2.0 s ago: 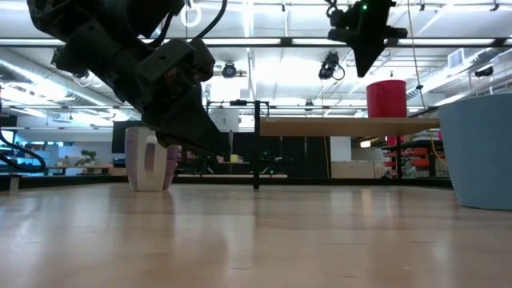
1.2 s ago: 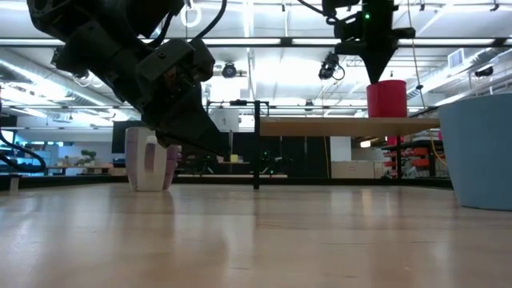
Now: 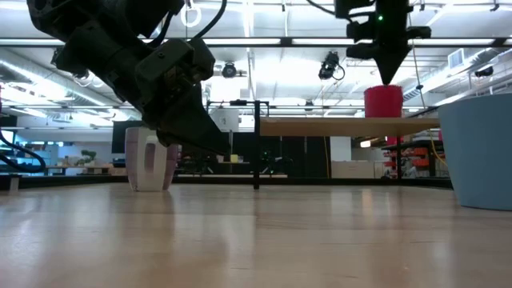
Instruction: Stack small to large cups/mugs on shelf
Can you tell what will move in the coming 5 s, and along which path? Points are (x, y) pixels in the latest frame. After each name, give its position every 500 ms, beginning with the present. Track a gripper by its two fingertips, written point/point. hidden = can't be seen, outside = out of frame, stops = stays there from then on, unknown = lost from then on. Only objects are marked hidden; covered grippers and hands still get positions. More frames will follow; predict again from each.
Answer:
red mug: (384, 105) (384, 105) (384, 105) (384, 105) (383, 106) (383, 106) (383, 106) (383, 106) (378, 104) (368, 105) (362, 106)
robot's right gripper: (387, 84)/(387, 84) (393, 68)/(393, 68) (393, 80)/(393, 80) (374, 95)/(374, 95) (365, 86)/(365, 86) (394, 66)/(394, 66) (399, 83)/(399, 83) (394, 90)/(394, 90) (396, 98)/(396, 98) (395, 102)/(395, 102) (391, 99)/(391, 99)

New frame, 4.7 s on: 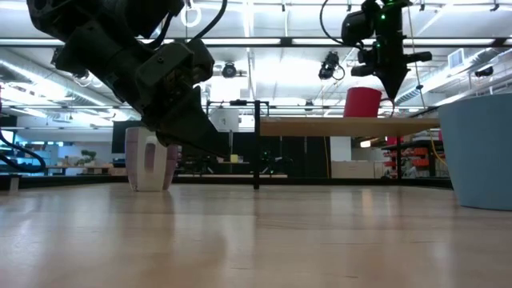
red mug: (364, 106) (360, 106) (356, 107) stops
robot's left gripper: (225, 155)/(226, 153) (226, 155)/(227, 153) (227, 153)/(228, 152) (228, 150)/(230, 149) (284, 20)/(285, 18) (292, 38)/(293, 36) (323, 58)/(323, 55) (309, 82)/(309, 80) (307, 96)/(308, 94) (306, 98)/(307, 96) (312, 89)/(314, 86)
robot's right gripper: (392, 100)/(392, 100) (391, 99)/(391, 99) (387, 98)/(387, 98) (386, 88)/(387, 88) (363, 61)/(363, 61) (365, 66)/(367, 66) (363, 82)/(366, 83) (370, 83)/(371, 83) (373, 89)/(375, 89) (371, 87)/(375, 87) (376, 85)/(380, 85)

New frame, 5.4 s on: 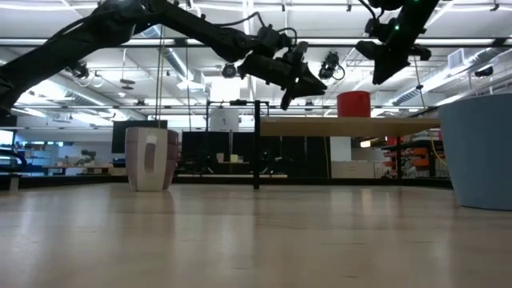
robot's left gripper: (326, 90)/(328, 86) (335, 93)/(337, 90) (334, 101)/(337, 98) (331, 101)/(334, 99) (333, 109)/(336, 106) (339, 110)/(342, 107) (342, 109)/(345, 106) (341, 109)/(344, 106) (331, 109)/(333, 106) (311, 89)/(313, 85) (298, 78)/(299, 74)
robot's right gripper: (374, 84)/(378, 84) (371, 82)/(375, 82) (372, 82)/(376, 82) (372, 82)/(376, 82) (372, 82)/(376, 82) (376, 86)/(380, 86) (380, 99)/(384, 98) (377, 92)/(381, 92) (378, 88)/(382, 87) (378, 85)/(381, 85) (349, 63)/(352, 65)

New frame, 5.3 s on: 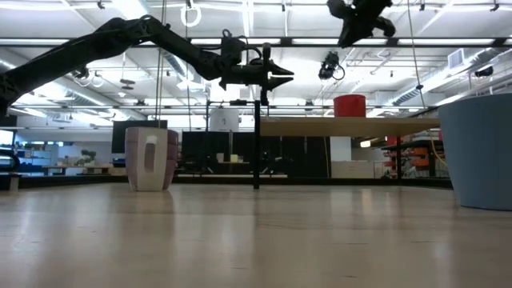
robot's right gripper: (339, 47)/(343, 48) (348, 45)/(352, 45) (353, 60)/(361, 61) (356, 72)/(364, 74) (352, 76)/(359, 77) (360, 79)/(367, 80) (359, 91)/(366, 92) stops

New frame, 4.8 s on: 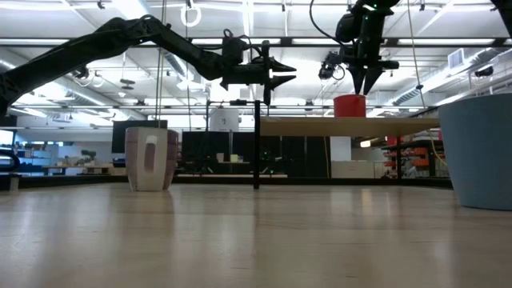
red mug: (350, 110) (350, 110) (350, 110) (348, 110) (352, 108) (364, 105) (378, 103) (389, 101) stops
robot's right gripper: (357, 94)/(364, 95) (355, 94)/(362, 95) (358, 98)/(365, 99) (357, 103)/(364, 103) (360, 102)/(361, 102) (363, 84)/(363, 84) (393, 82)/(394, 82) (400, 89)/(400, 89) (399, 89)/(402, 89) (399, 88)/(403, 88) (404, 74)/(408, 74)

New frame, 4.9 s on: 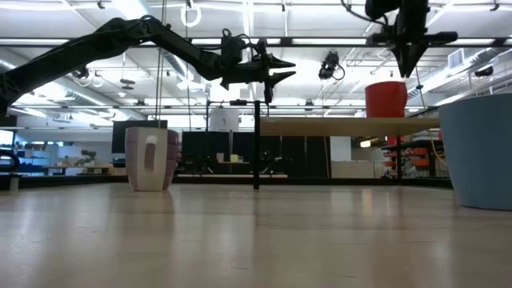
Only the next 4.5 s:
robot's left gripper: (296, 71)/(295, 64) (298, 66)/(297, 60) (308, 47)/(307, 41) (324, 24)/(322, 18) outside (308, 32)/(309, 30) (325, 38)/(328, 34) (336, 36)/(339, 32) (335, 37)/(337, 33) (327, 40)/(328, 37)
robot's right gripper: (402, 78)/(406, 78) (404, 41)/(408, 42) (411, 23)/(414, 25) (463, 47)/(465, 50) (467, 47)/(467, 50) (480, 44)/(479, 48) (469, 29)/(468, 34) (465, 27)/(464, 32) (463, 28)/(466, 32) (468, 30)/(471, 35)

